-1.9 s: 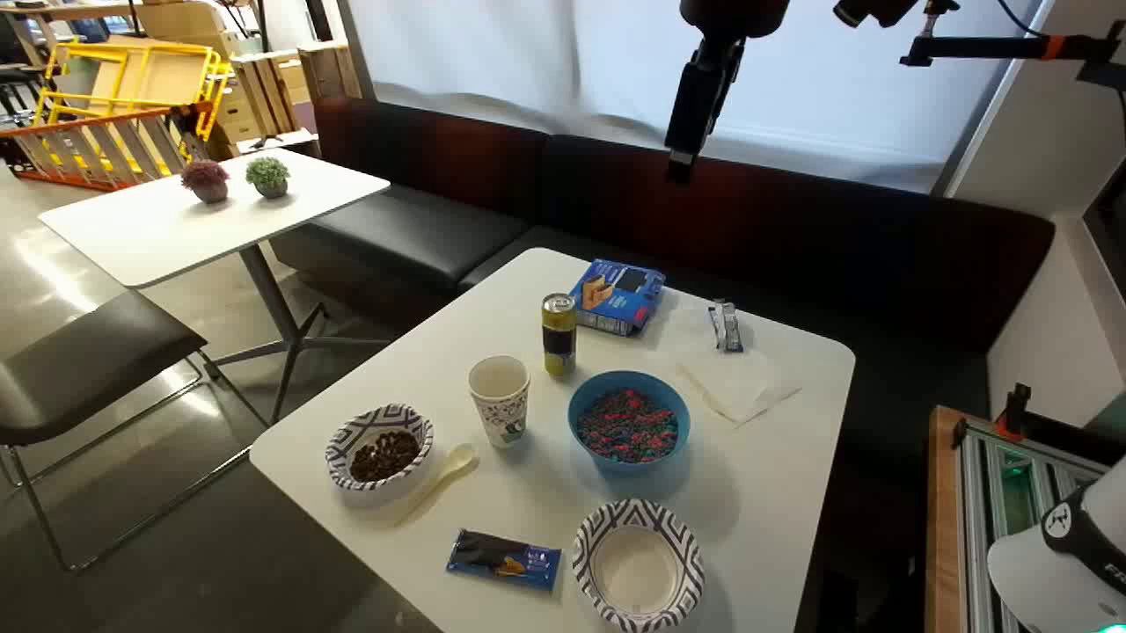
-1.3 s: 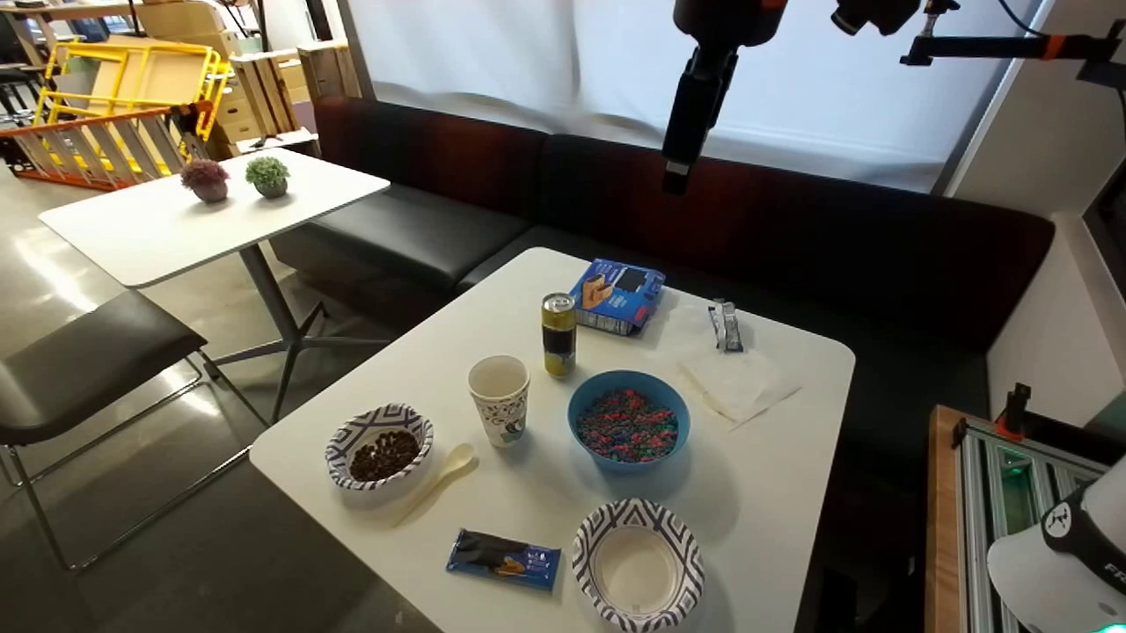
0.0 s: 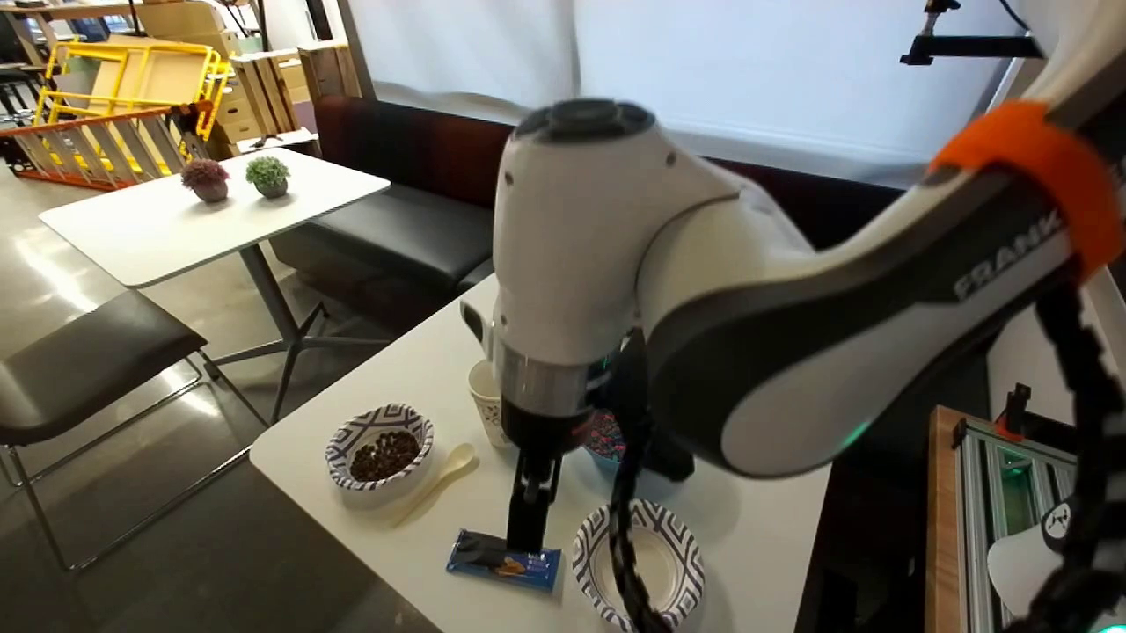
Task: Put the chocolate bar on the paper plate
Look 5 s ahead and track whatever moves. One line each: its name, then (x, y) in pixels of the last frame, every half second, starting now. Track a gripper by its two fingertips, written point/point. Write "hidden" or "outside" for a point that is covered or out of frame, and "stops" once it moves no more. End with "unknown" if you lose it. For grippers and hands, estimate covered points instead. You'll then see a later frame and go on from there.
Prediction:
gripper: (544, 455)/(529, 537) (538, 509)/(523, 594) (525, 515)/(508, 596) (526, 510)/(508, 589) (527, 513)/(512, 582) (518, 538)/(507, 598) (515, 540)/(506, 589) (514, 541)/(507, 580) (512, 544)/(507, 578) (509, 546)/(504, 577) (503, 541)/(499, 570)

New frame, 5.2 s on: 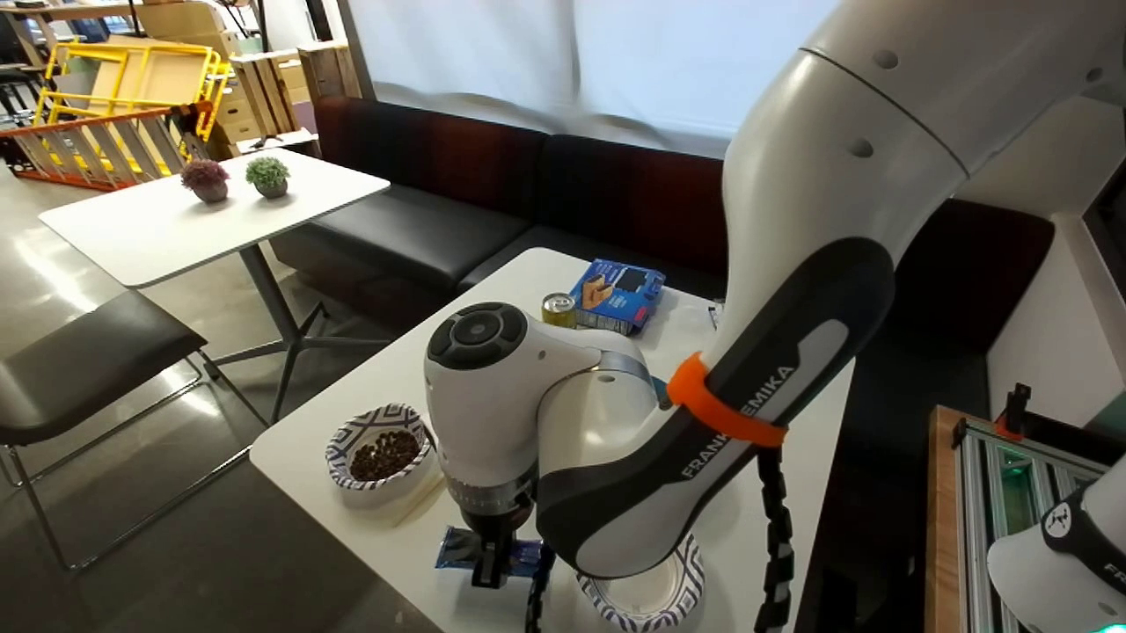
blue wrapped chocolate bar: (493, 554) (523, 565) (554, 578) (554, 578) (554, 578) (554, 578) (554, 578) (554, 579) (553, 585) hidden hidden
gripper: (506, 541)/(501, 568) (529, 539)/(525, 569) (586, 521)/(581, 554) (620, 514)/(616, 548) (605, 512)/(601, 548) (579, 513)/(576, 557) (562, 530)/(561, 580) (543, 544)/(544, 595) (532, 559)/(535, 611) (529, 558)/(532, 605) (527, 559)/(530, 589)

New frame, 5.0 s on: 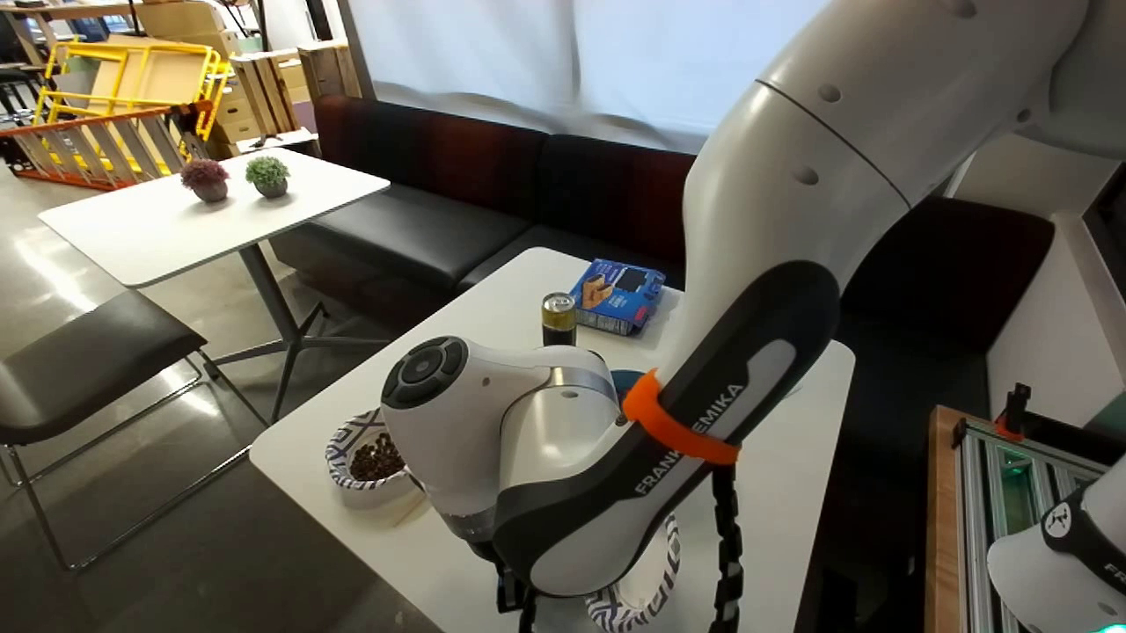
gripper: (527, 559)/(530, 589) (527, 558)/(530, 588) (535, 554)/(537, 580) (554, 541)/(558, 572) (562, 537)/(566, 571) (558, 536)/(562, 572) (558, 548)/(562, 583) (557, 553)/(562, 592) (558, 552)/(565, 600) (554, 558)/(560, 598) (552, 562)/(557, 594)

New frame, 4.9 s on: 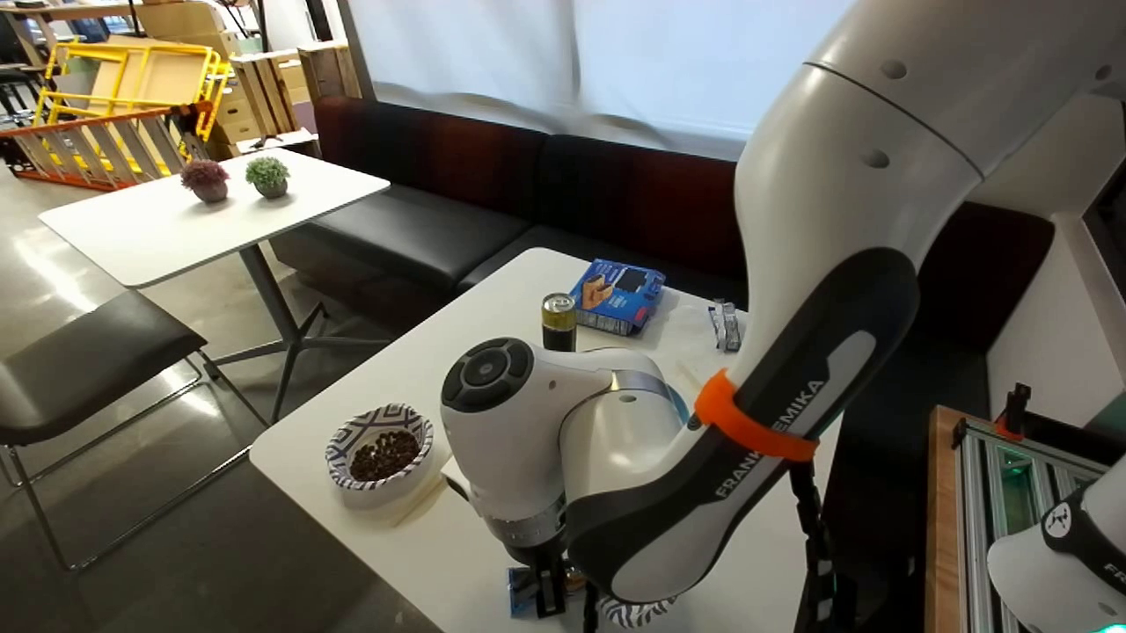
blue wrapped chocolate bar: (561, 584) (557, 581) (554, 573) (561, 565) (583, 558) (609, 550) (628, 550) (647, 550) (660, 548) (674, 545) (687, 538)
empty patterned paper plate: (637, 557) (634, 556) (644, 554) (658, 554) (665, 555) (670, 559) (670, 561) (671, 563) (683, 563) (693, 562) (693, 560)
gripper: (552, 562)/(557, 594) (549, 562)/(553, 591) (545, 557)/(549, 585) (551, 550)/(556, 578) (573, 542)/(578, 571) (598, 534)/(602, 560) (625, 528)/(629, 556) (643, 527)/(647, 553) (658, 529)/(662, 553) (667, 526)/(671, 549) (686, 515)/(690, 537)

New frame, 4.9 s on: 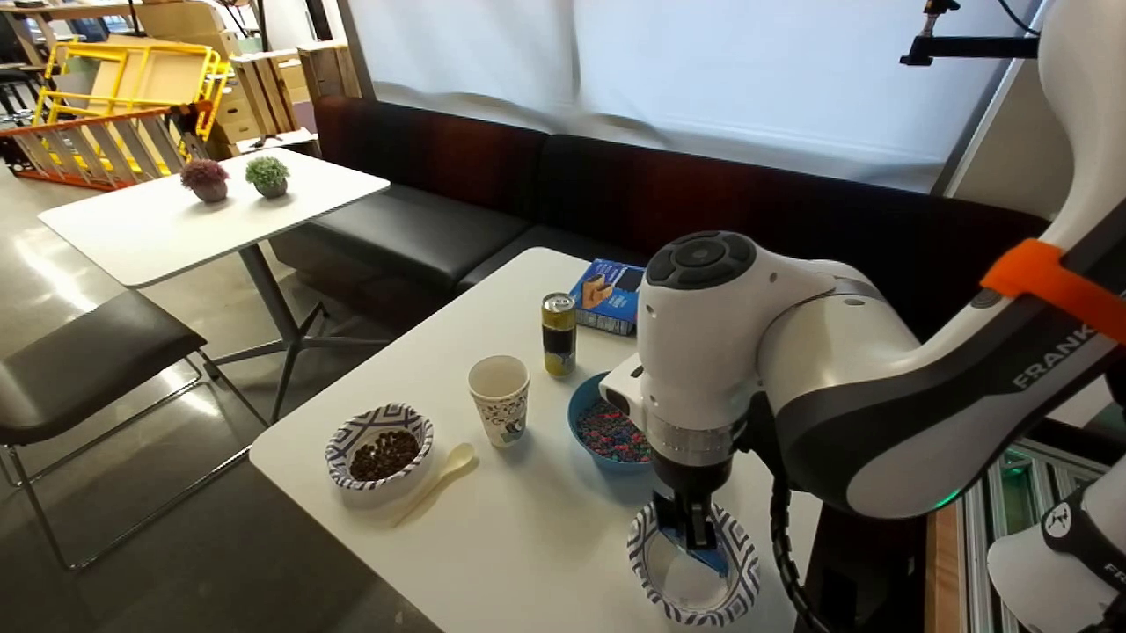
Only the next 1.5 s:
blue wrapped chocolate bar: (690, 536) (670, 548) stops
gripper: (684, 517)/(688, 538) (691, 504)/(699, 541) (678, 470)/(688, 544) (687, 453)/(692, 528)

